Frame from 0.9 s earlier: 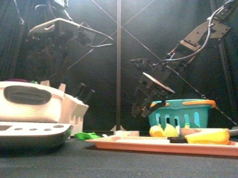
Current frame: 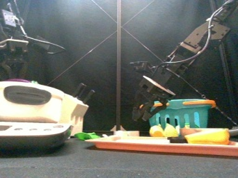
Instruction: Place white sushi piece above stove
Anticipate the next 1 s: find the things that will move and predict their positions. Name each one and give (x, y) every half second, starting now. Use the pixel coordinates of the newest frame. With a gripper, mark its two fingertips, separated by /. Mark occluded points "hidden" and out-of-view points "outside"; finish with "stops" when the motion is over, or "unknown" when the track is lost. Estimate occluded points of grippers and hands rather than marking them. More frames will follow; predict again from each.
left gripper: (11, 96)/(18, 96) (6, 107)/(15, 107) (6, 115)/(14, 115)

